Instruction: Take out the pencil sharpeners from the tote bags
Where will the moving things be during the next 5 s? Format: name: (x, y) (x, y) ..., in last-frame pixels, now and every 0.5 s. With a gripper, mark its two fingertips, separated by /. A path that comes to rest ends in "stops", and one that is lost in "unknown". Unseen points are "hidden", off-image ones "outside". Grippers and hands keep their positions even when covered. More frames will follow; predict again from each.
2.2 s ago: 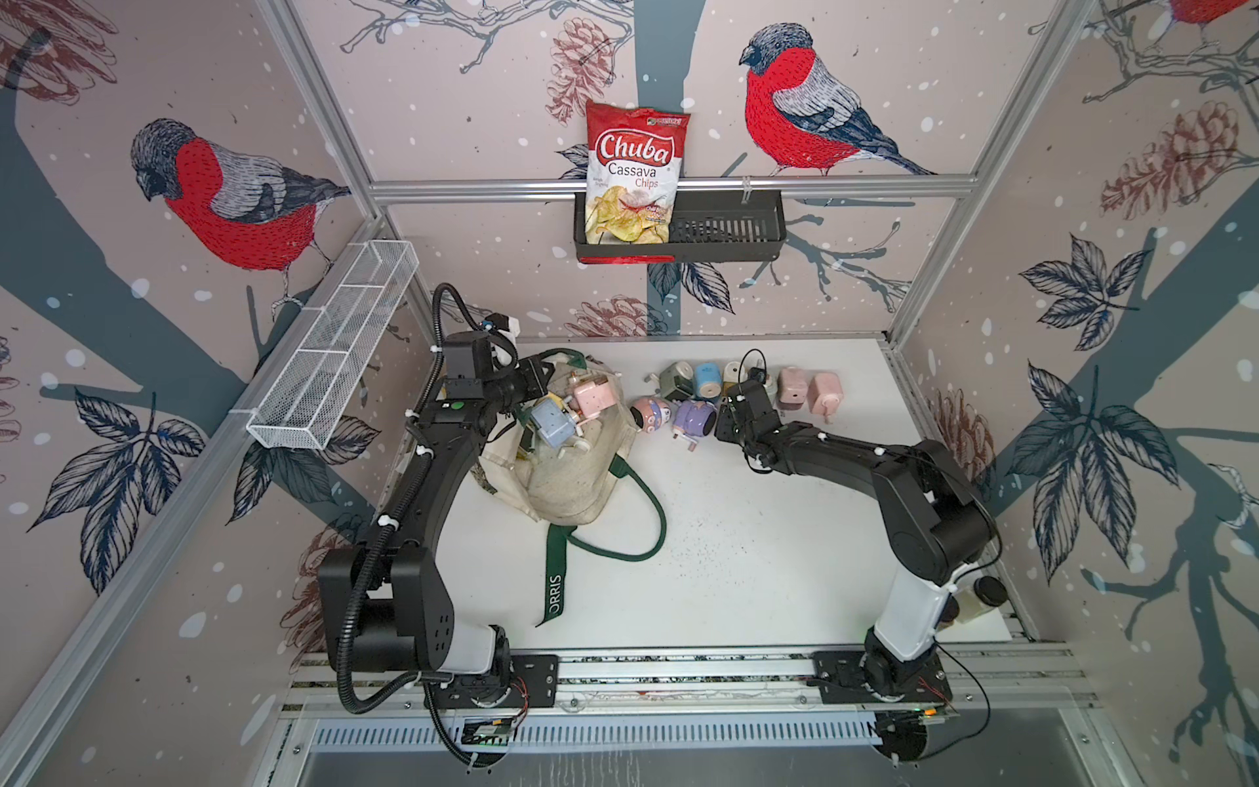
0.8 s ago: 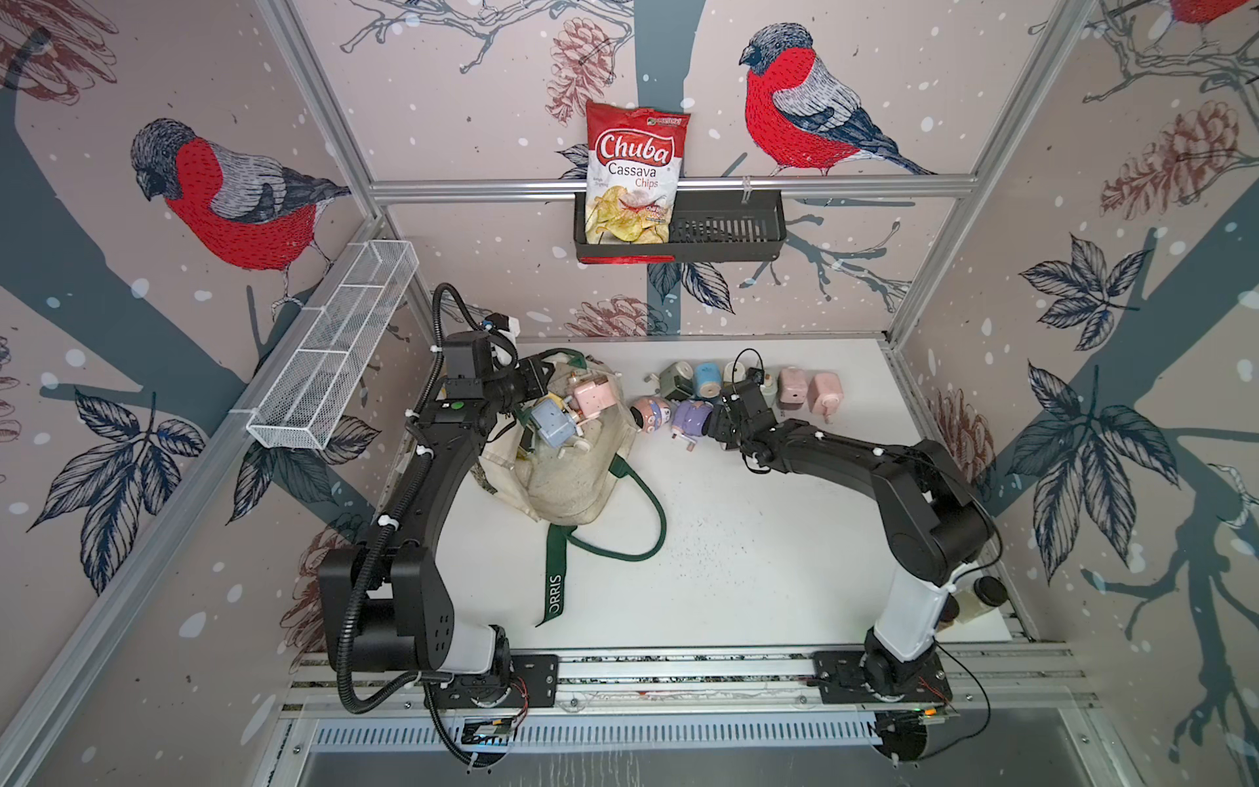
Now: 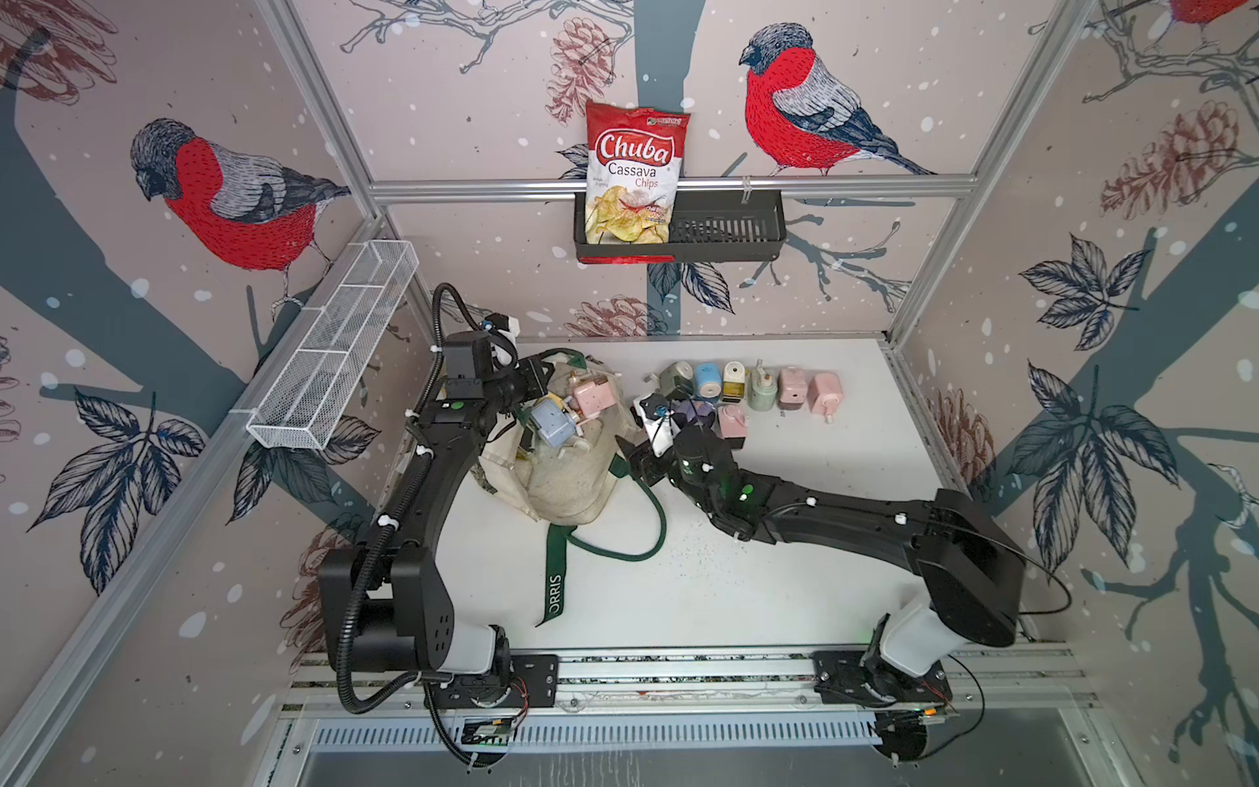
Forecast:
light blue pencil sharpener: (553, 421) (553, 421) (551, 421) (548, 417) hidden hidden hidden (574, 466) (566, 471) (562, 467) (559, 462)
robot's right gripper: (620, 435)/(655, 413) (566, 464)/(600, 431) (543, 442)/(578, 414) (538, 429)/(570, 401) (533, 428)/(565, 399) (533, 423)/(563, 399) (541, 426)/(571, 404) (546, 443)/(574, 418) (548, 447)/(570, 425) (546, 461)/(577, 433) (547, 479)/(582, 452)

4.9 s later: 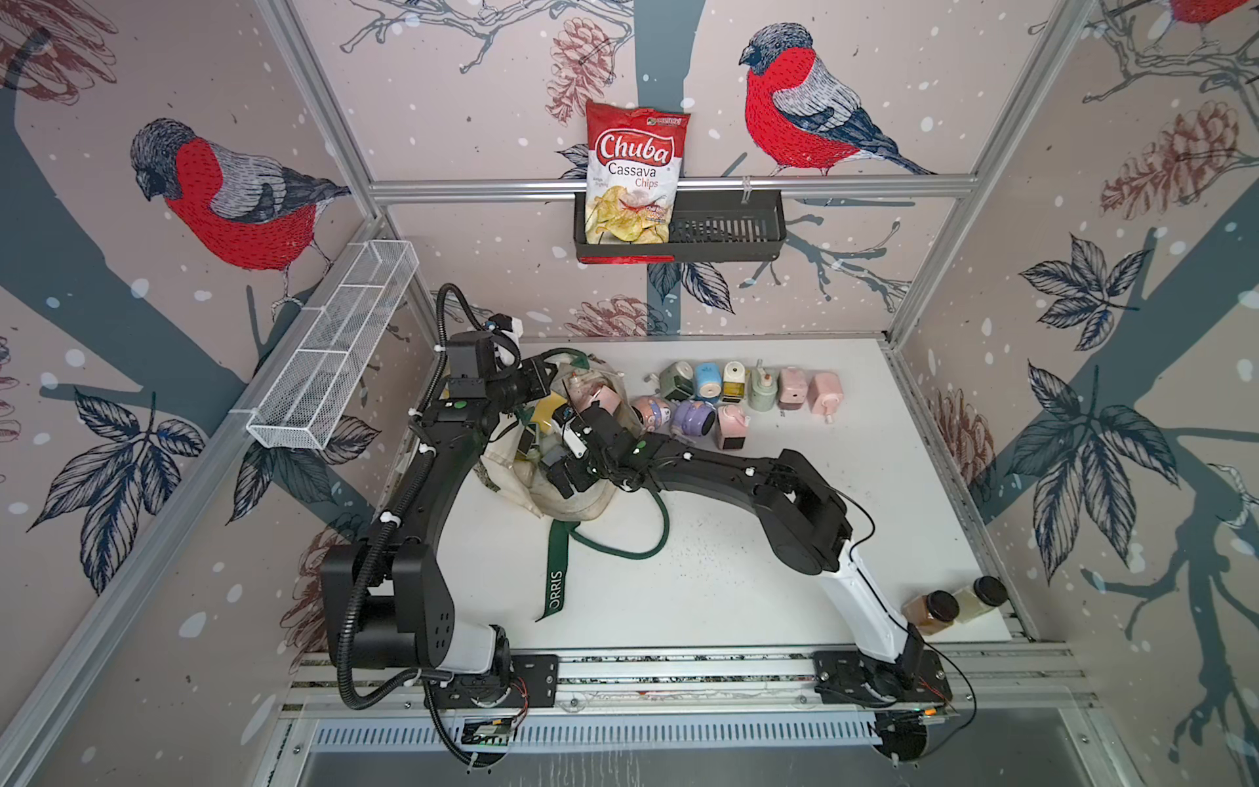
light blue pencil sharpener: (559, 462) (559, 459) (559, 458) (559, 457) (567, 461) (608, 470) (688, 434) (753, 419) (765, 427) hidden hidden
robot's right gripper: (548, 477)/(583, 450) (550, 482)/(587, 456) (551, 481)/(585, 459) (552, 484)/(585, 458) (549, 488)/(581, 453) (594, 500)/(626, 459) (673, 446)/(713, 423) (746, 422)/(789, 421) (763, 430)/(804, 435) (751, 436)/(791, 439) (749, 437)/(789, 438)

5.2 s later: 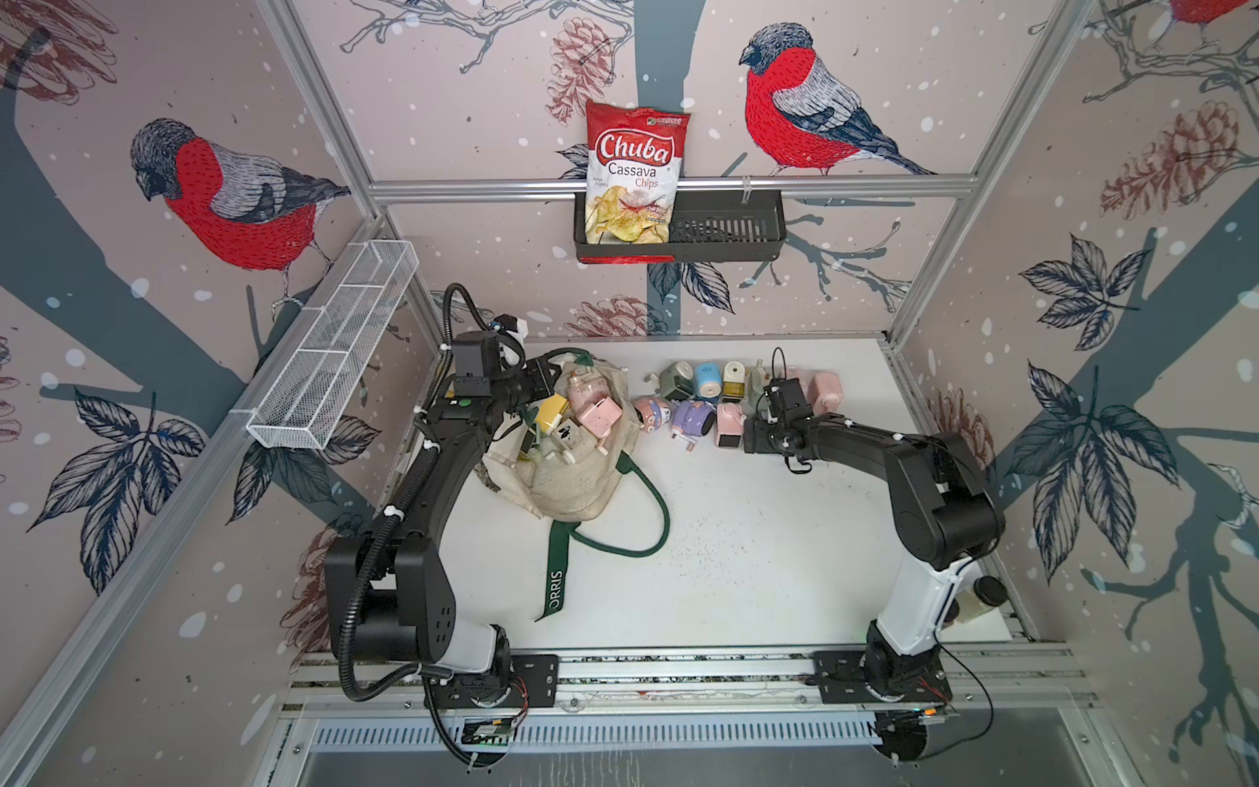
yellow sharpener with dark end: (551, 413) (551, 413) (551, 413) (551, 413) (551, 413) (551, 413) (551, 415) (547, 437) stops
robot's right gripper: (749, 438)/(788, 438) (750, 435)/(794, 436) (773, 409)/(823, 412) (786, 400)/(831, 406) (609, 438)/(642, 416) (545, 453)/(571, 429) (528, 471)/(549, 431) (522, 472)/(543, 431) (530, 458)/(552, 423) stops

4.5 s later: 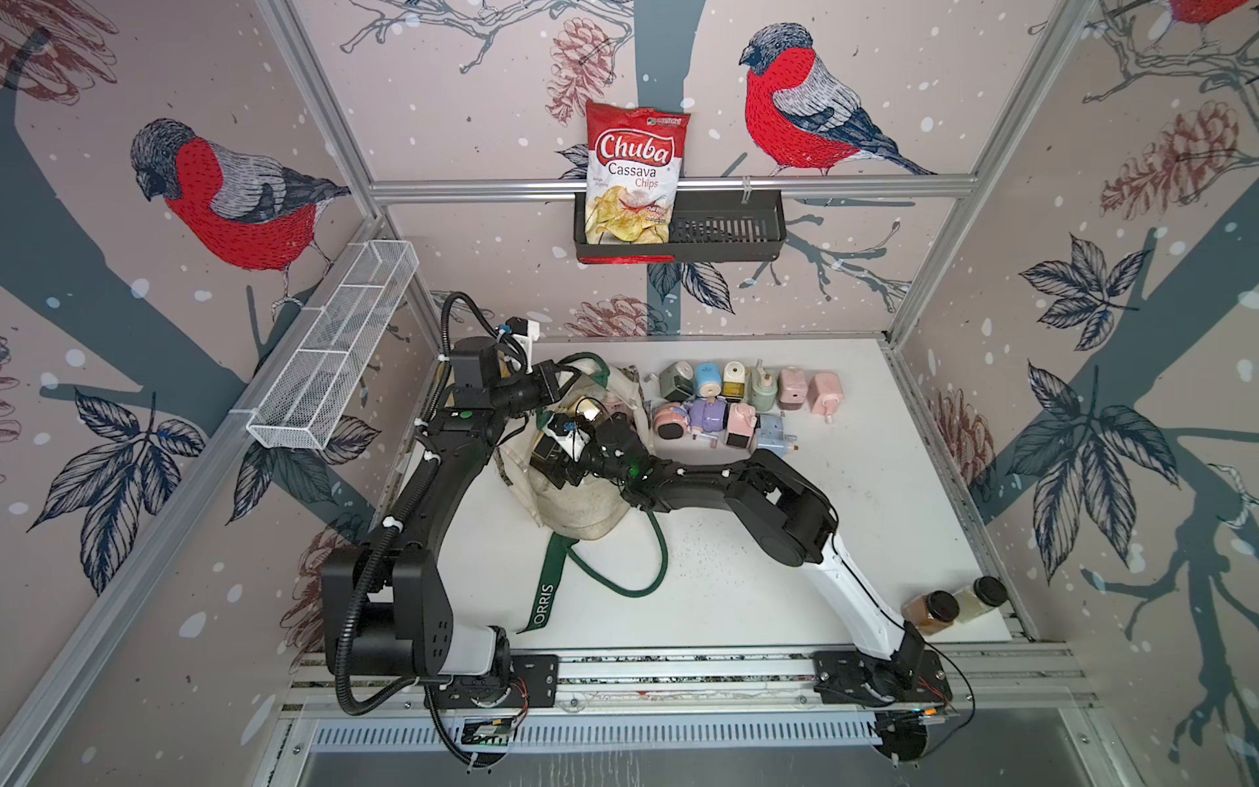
yellow sharpener with dark end: (549, 443) (545, 443) (541, 444) (543, 445) (555, 445) (607, 434) (722, 403) (804, 418) hidden hidden hidden
robot's right gripper: (529, 462)/(551, 426) (529, 457)/(545, 429) (533, 461)/(548, 435) (540, 472)/(556, 445) (559, 468)/(577, 442) (596, 461)/(618, 436) (713, 422)/(740, 411) (803, 420)/(832, 425) (811, 433)/(840, 441) (809, 440)/(837, 448) (802, 431)/(829, 438)

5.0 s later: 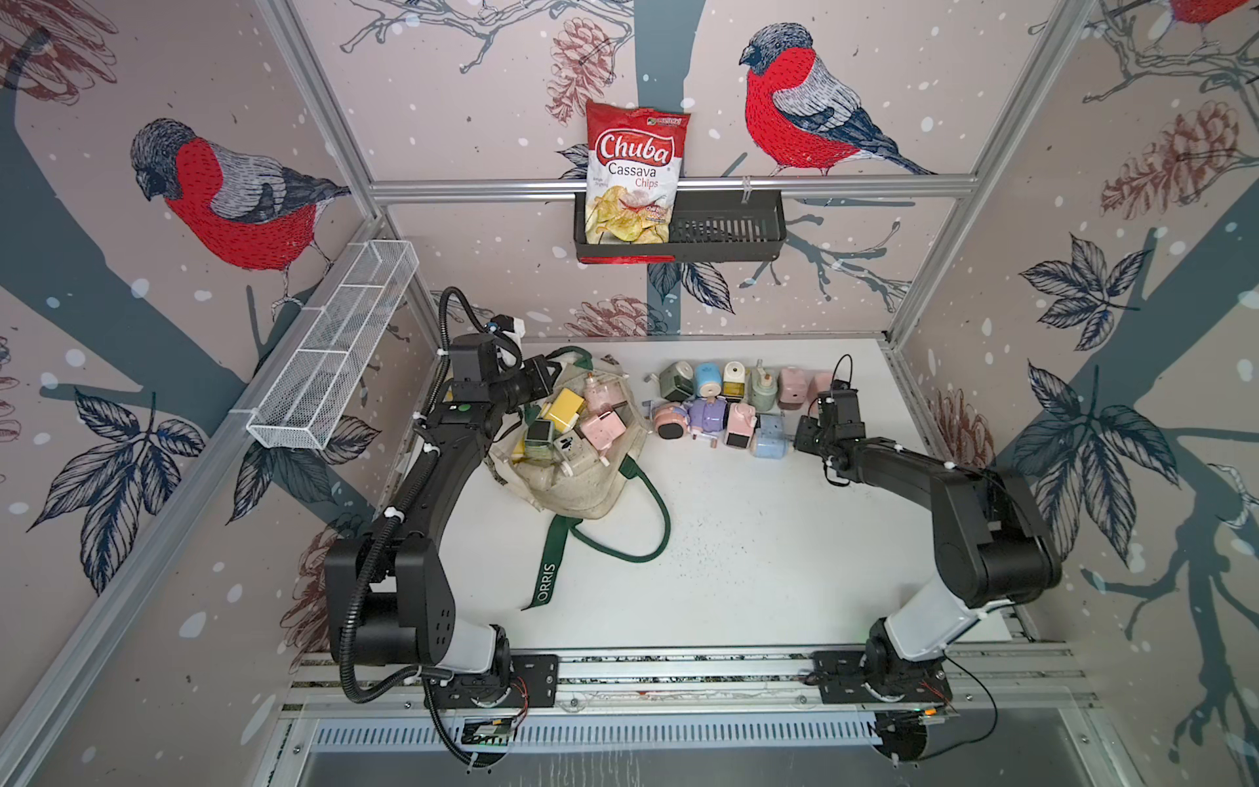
robot's right gripper: (802, 431)/(829, 438) (795, 438)/(831, 446) (796, 424)/(836, 432) (707, 427)/(743, 422) (592, 458)/(627, 443) (561, 470)/(596, 456) (559, 463)/(595, 451) (556, 460)/(590, 449) (557, 465)/(588, 452) (561, 467)/(593, 452) (570, 463)/(604, 445)

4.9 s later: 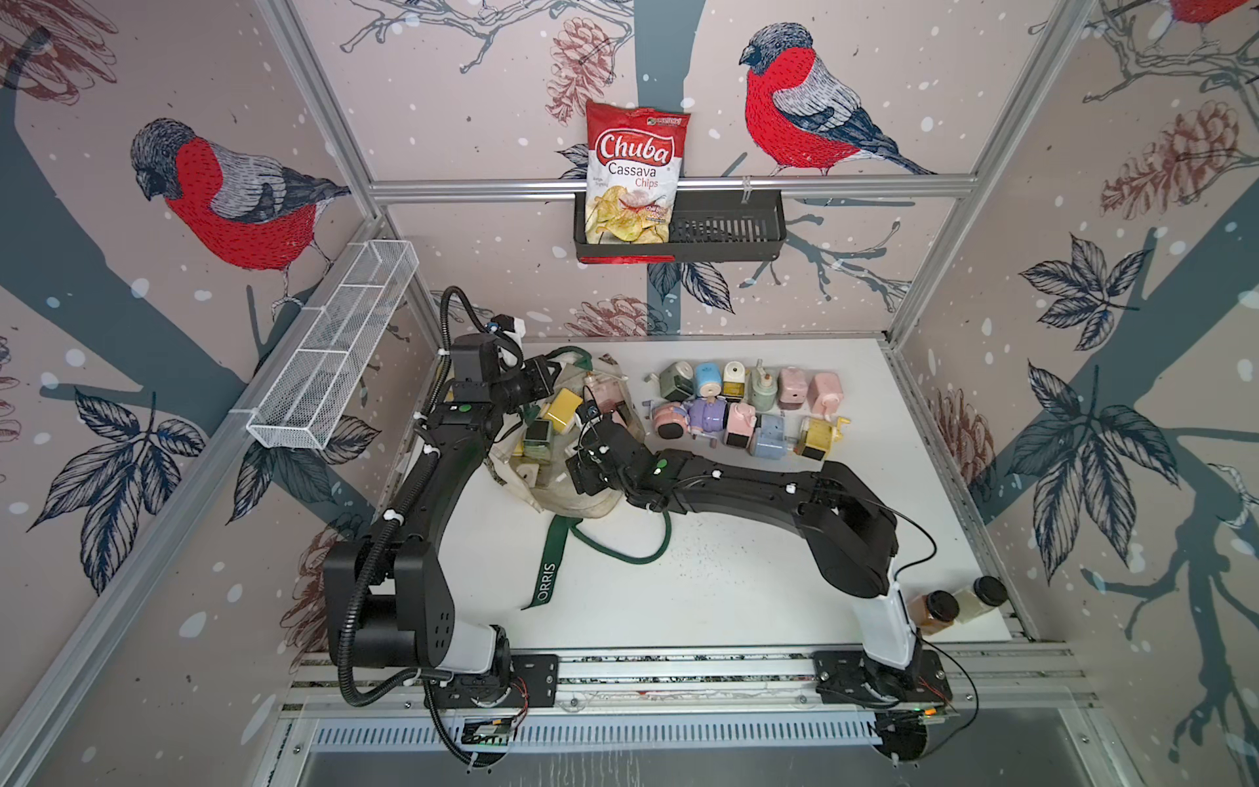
cream pencil sharpener: (580, 456) (601, 459) (637, 451) hidden hidden (854, 458) (851, 462) (849, 459) stops
robot's right gripper: (568, 464)/(600, 447) (588, 463)/(622, 444) (622, 456)/(656, 438) (707, 420)/(742, 416) (824, 426)/(859, 441) (858, 448)/(893, 466) (853, 455)/(888, 473) (845, 447)/(878, 464) (842, 446)/(881, 465) (847, 426)/(891, 448) (785, 394)/(828, 404)

